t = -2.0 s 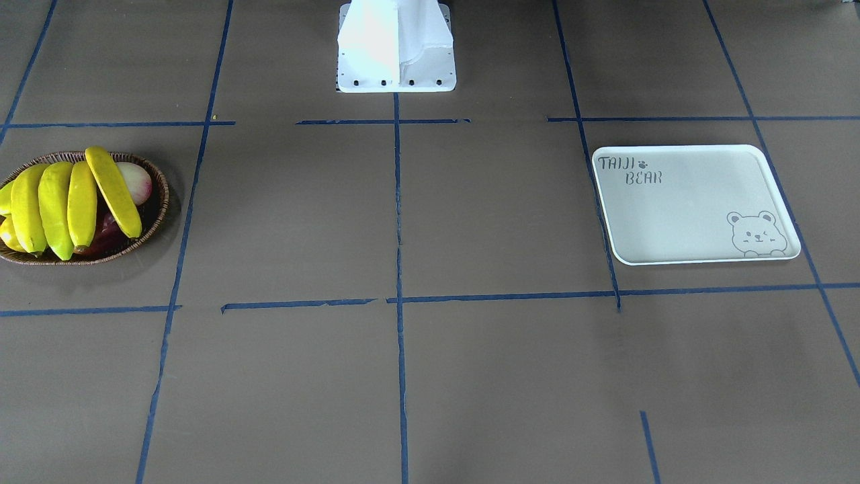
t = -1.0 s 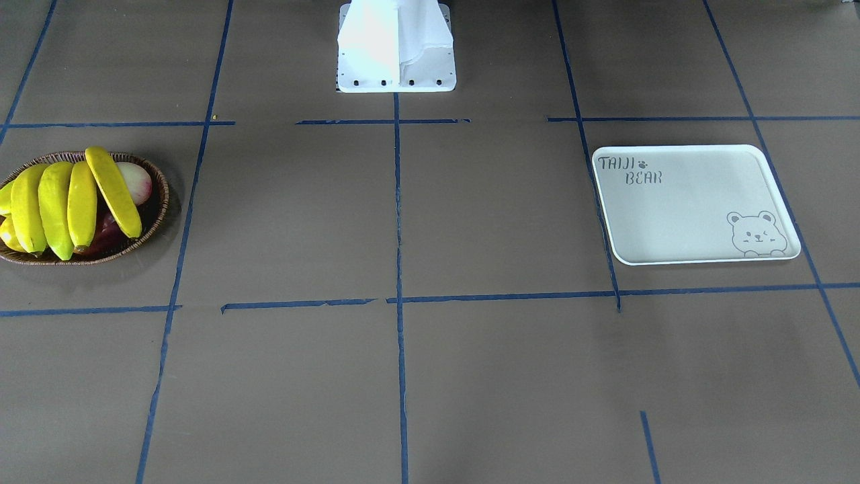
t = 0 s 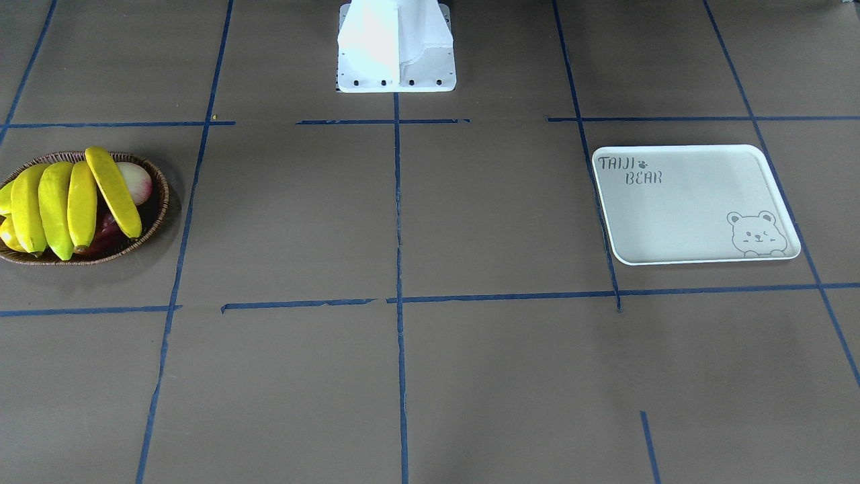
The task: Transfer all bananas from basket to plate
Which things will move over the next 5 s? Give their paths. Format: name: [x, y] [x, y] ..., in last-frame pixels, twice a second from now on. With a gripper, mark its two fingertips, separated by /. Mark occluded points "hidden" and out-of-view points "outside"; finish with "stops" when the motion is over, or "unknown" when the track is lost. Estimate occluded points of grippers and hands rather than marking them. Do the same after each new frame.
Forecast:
ripe yellow banana: [113, 191] [113, 191] [113, 191] [113, 191] [113, 191] [113, 191] [113, 191] [113, 191] [113, 191] [107, 184] [101, 177]
robot's right gripper: outside outside outside [45, 157]/outside [92, 149]/[35, 174] [117, 147]/[67, 171] [121, 153]/[77, 174] [120, 157]/[80, 176] [117, 160]/[84, 176] [110, 158]/[89, 168] [108, 140]/[86, 150]

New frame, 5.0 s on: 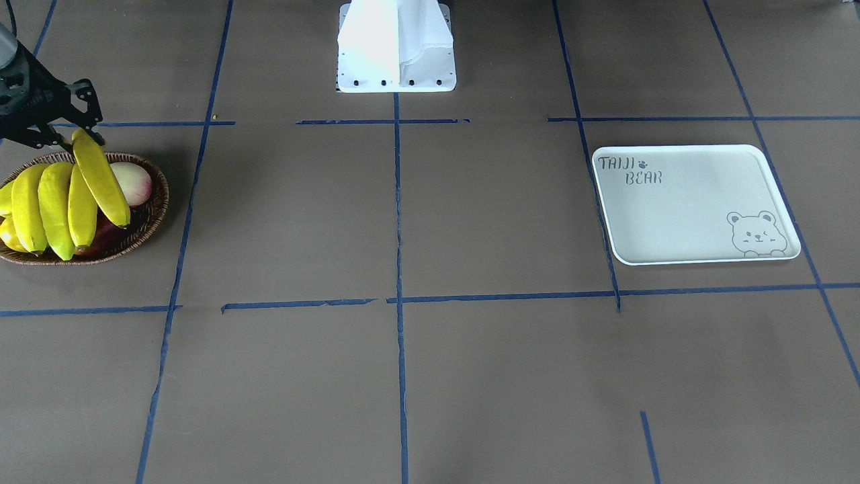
ripe yellow banana: [101, 177] [183, 179] [255, 176] [302, 163] [348, 150] [377, 144] [383, 147] [389, 151] [447, 173] [544, 205] [640, 202]
robot's left gripper: outside outside/[818, 197] [675, 222]/[638, 218] [530, 187]/[500, 179] [439, 165]/[404, 153] [402, 163]/[364, 152] [383, 162]/[350, 153] [375, 169]/[362, 166] [405, 194]/[392, 192] [557, 233]/[545, 233] [713, 218]/[700, 219]
robot's right gripper: [108, 140]/[86, 150] [196, 146]/[175, 154] [295, 131]/[279, 141] [359, 113]/[344, 126] [379, 105]/[364, 118] [385, 100]/[370, 113] [385, 98]/[371, 112] [386, 95]/[369, 111] [386, 74]/[351, 109] [360, 91]/[324, 121] [276, 137]/[238, 159]

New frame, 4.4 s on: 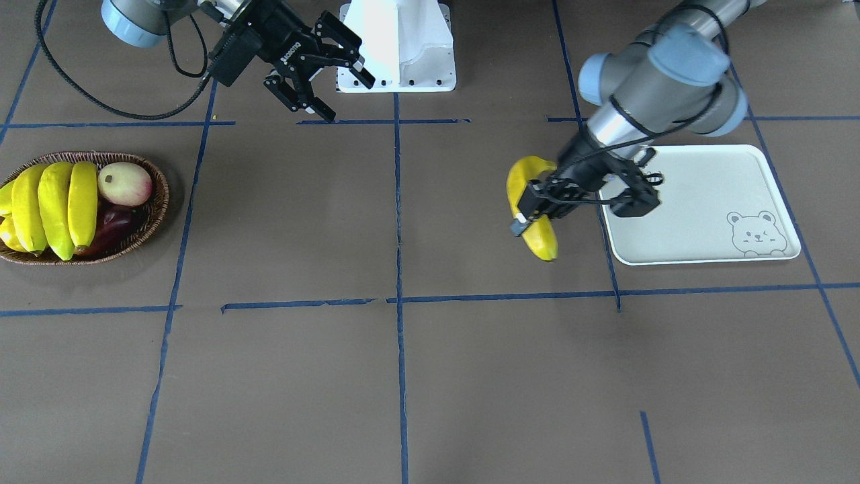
ripe yellow banana: [531, 206] [626, 202] [721, 199] [746, 201] [743, 207] [740, 212] stops
robot's left gripper: [528, 232]/[517, 233] [700, 220]/[687, 221] [741, 220]/[728, 222] [753, 224]/[736, 227] [761, 222]/[723, 226] [745, 217]/[708, 216] [737, 222]/[700, 220] [733, 225]/[696, 223] stops
robot's right gripper: [368, 84]/[332, 116] [286, 132]/[248, 155] [256, 149]/[217, 168] [250, 155]/[210, 173] [201, 169]/[155, 184] [100, 164]/[48, 181] [57, 149]/[4, 165] [50, 161]/[8, 172] [65, 173]/[33, 182] [65, 176]/[38, 184] [64, 178]/[39, 185]

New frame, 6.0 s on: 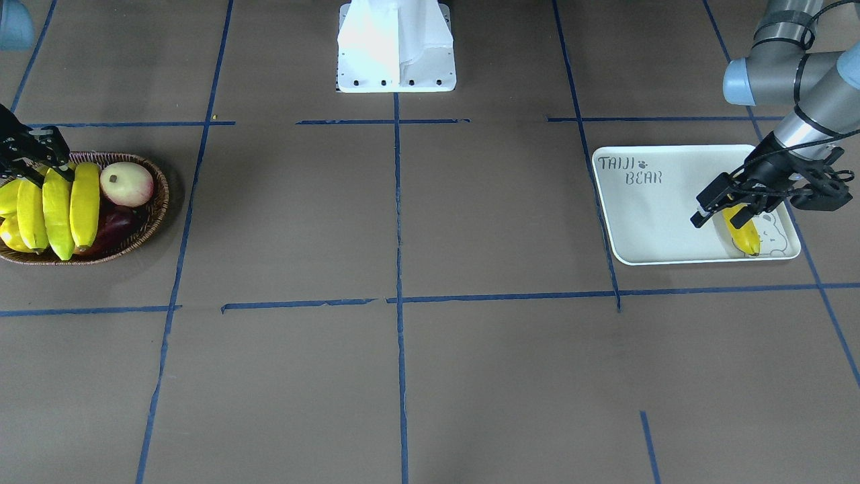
greenish yellow banana: [56, 210] [57, 210] [58, 209] [57, 206] [45, 193] [82, 188] [186, 195] [266, 179] [337, 154] [378, 140] [380, 140]
robot's left gripper: [731, 227]/[694, 226] [731, 227]/[694, 226] [731, 227]/[694, 226] [731, 227]/[694, 226] [730, 227]/[693, 225] [726, 229]/[690, 227] [663, 239]/[632, 241] [551, 221]/[521, 222] [459, 187]/[423, 182] [421, 165]/[383, 157] [394, 152]/[354, 141]
robot's right gripper: [74, 179]/[50, 186] [73, 180]/[50, 187] [70, 182]/[52, 187] [68, 175]/[50, 181] [51, 157]/[31, 164] [69, 160]/[51, 168] [182, 161]/[166, 169] [323, 135]/[309, 145] [379, 106]/[366, 117] [383, 103]/[370, 114] [386, 101]/[373, 112]

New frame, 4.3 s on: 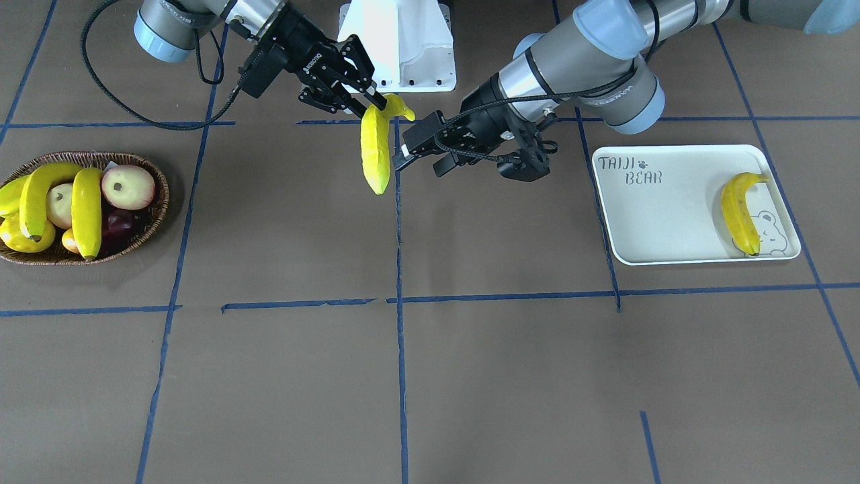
greenish yellow banana: [378, 140] [379, 140] [380, 140] [436, 163] [492, 187] [554, 207] [651, 206] [732, 204] [707, 204] stops
robot's left gripper: [434, 173]/[397, 166] [405, 156]/[365, 146] [385, 150]/[348, 139] [374, 155]/[359, 151] [417, 187]/[402, 184] [588, 229]/[575, 229] [722, 219]/[708, 220] [725, 210]/[709, 210] [717, 206]/[679, 206] [703, 208]/[662, 204] [687, 212]/[644, 207]
robot's right gripper: [382, 104]/[369, 115] [384, 102]/[372, 113] [386, 100]/[373, 112] [387, 98]/[369, 114] [385, 84]/[351, 116] [341, 108]/[303, 135] [232, 141]/[189, 163] [182, 150]/[138, 170] [171, 153]/[126, 173] [120, 156]/[71, 175] [63, 154]/[17, 169]

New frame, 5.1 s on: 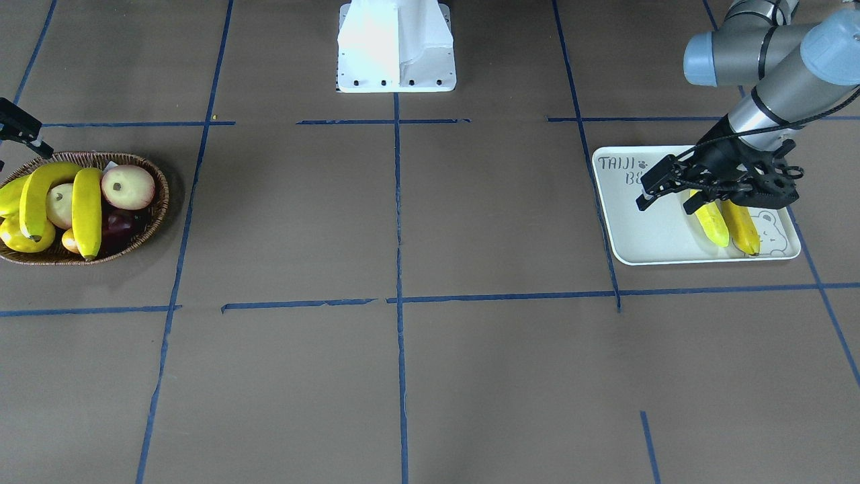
curved yellow banana: [38, 195] [38, 195] [38, 195] [38, 195] [38, 196] [36, 193] [24, 164] [59, 158] [158, 181] [249, 199] [297, 187]
robot's left gripper: [684, 211]/[641, 207] [679, 212]/[635, 208] [678, 211]/[634, 207] [676, 211]/[633, 207] [676, 211]/[632, 207] [675, 211]/[631, 207] [675, 211]/[632, 207] [674, 210]/[630, 206] [636, 213]/[593, 208] [558, 198]/[516, 192] [456, 179]/[414, 167]
robot's right gripper: [52, 157]/[7, 171] [41, 168]/outside [50, 171]/[8, 180] [58, 175]/[17, 183] [62, 180]/[27, 188] [59, 185]/[42, 189] [45, 173]/[28, 178] [17, 139]/[1, 148] [100, 176]/[82, 186] [274, 179]/[257, 187] [352, 157]/[335, 166]

